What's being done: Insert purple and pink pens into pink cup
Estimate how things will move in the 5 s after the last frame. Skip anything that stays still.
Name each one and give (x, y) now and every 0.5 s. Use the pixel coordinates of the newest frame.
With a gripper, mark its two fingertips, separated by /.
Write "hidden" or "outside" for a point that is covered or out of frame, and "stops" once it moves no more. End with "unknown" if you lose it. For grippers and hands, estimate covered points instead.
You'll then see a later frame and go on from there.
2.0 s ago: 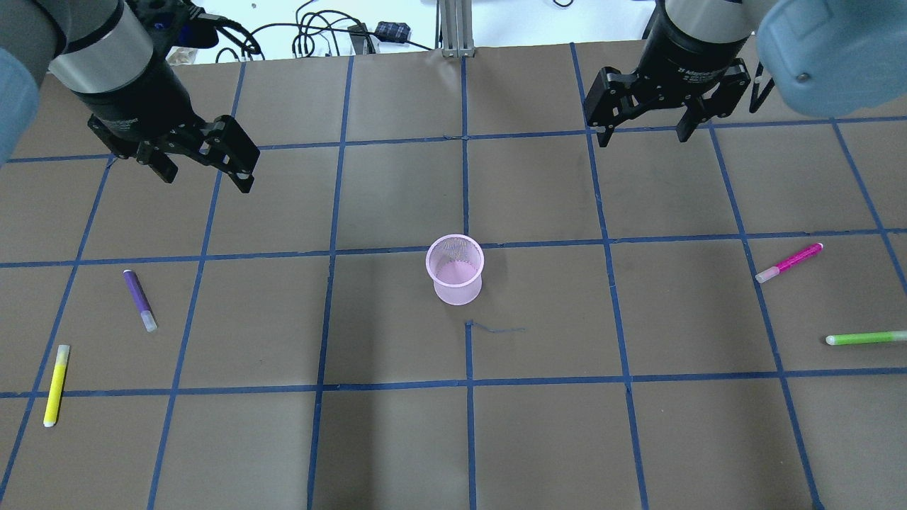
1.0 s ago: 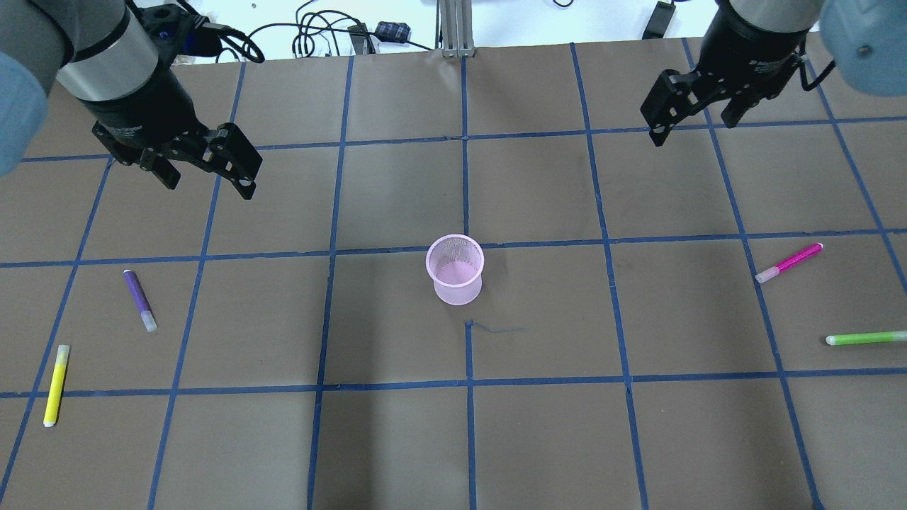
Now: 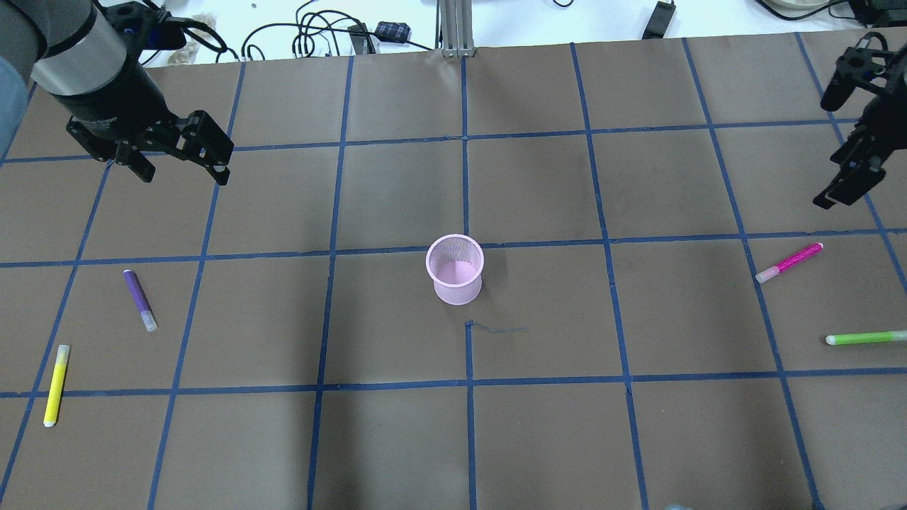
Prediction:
pink pen: (789, 262) (789, 262) (789, 262) (789, 262) (789, 262) (789, 262) (791, 265) (780, 231) (718, 208) (626, 193) (562, 205)
robot's left gripper: (154, 171)/(222, 173) (143, 167)/(210, 162) (79, 204)/(142, 189) (51, 243)/(109, 221) (57, 261)/(110, 238) (75, 277)/(124, 254) (89, 284)/(137, 261) (100, 289)/(146, 266) (105, 292)/(149, 269) (123, 289)/(143, 278) (130, 265)/(139, 261)
robot's right gripper: (824, 209)/(834, 169) (835, 231)/(820, 189) (821, 249)/(793, 211) (819, 260)/(790, 226) (820, 273)/(793, 241) (811, 272)/(794, 251) (805, 266)/(799, 258) (812, 236)/(806, 228) (755, 192)/(750, 183) (659, 184)/(655, 174) (563, 224)/(562, 213)

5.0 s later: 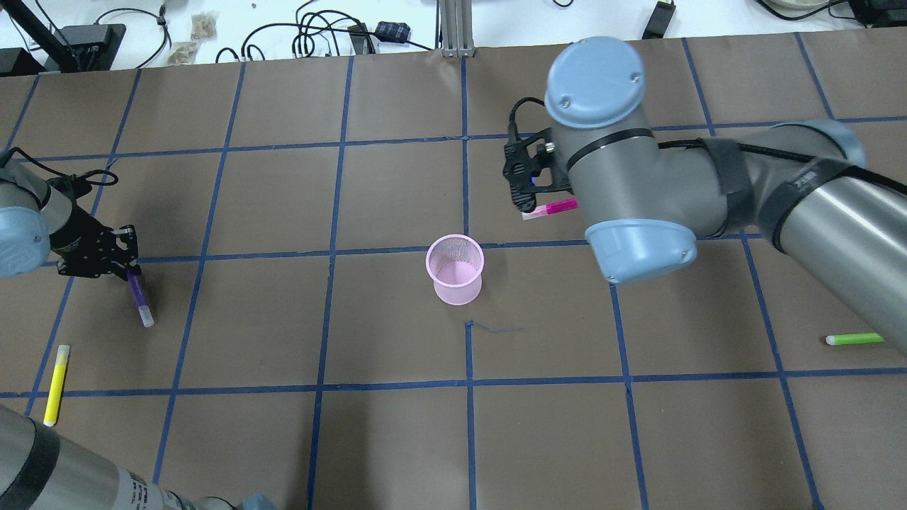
purple pen: (139, 296) (128, 232) (131, 216) (134, 206) (134, 203) (167, 186) (239, 181) (329, 194) (419, 207) (438, 220) (443, 234)
pink pen: (557, 207) hidden hidden hidden hidden (463, 265) stops
robot's left gripper: (130, 261)/(139, 257) (118, 206)/(128, 203) (121, 187)/(132, 184) (124, 176)/(135, 173) (123, 172)/(134, 169) (136, 160)/(147, 157) (242, 126)/(252, 123) (350, 128)/(361, 124) (406, 167)/(416, 162) (412, 181)/(423, 177) (414, 196)/(424, 191)
robot's right gripper: (560, 226)/(558, 215) (528, 247)/(529, 236) (507, 261)/(508, 249) (490, 259)/(490, 248) (485, 266)/(488, 227) (515, 224)/(526, 177) (595, 185)/(627, 137) (633, 157)/(701, 131) (618, 148)/(694, 146) stops

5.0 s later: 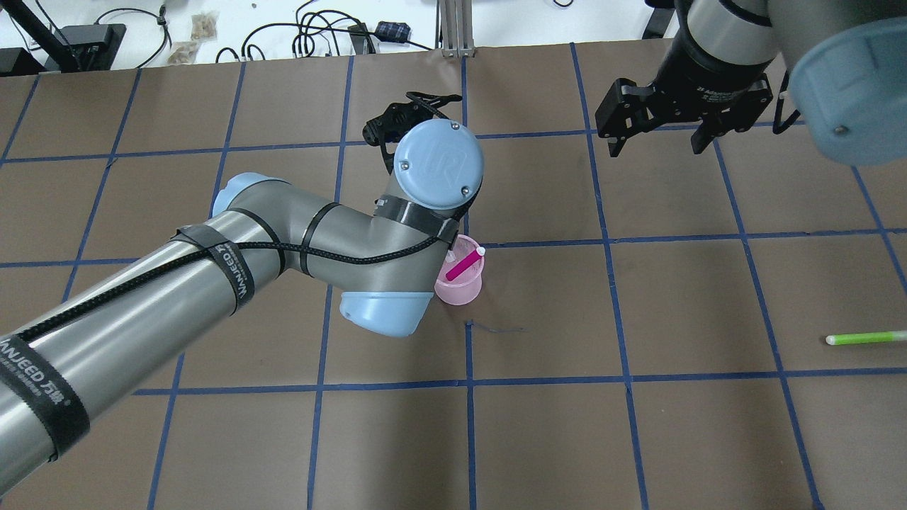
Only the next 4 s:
purple pen: (444, 235) hidden hidden hidden (442, 259) stops
robot's left gripper: (414, 197)/(424, 192) (421, 209)/(431, 205) (417, 212)/(433, 204) (402, 212)/(450, 191) (381, 183)/(437, 163) (301, 171)/(361, 165) (231, 192)/(296, 198) (209, 205)/(278, 211) (204, 202)/(274, 208)

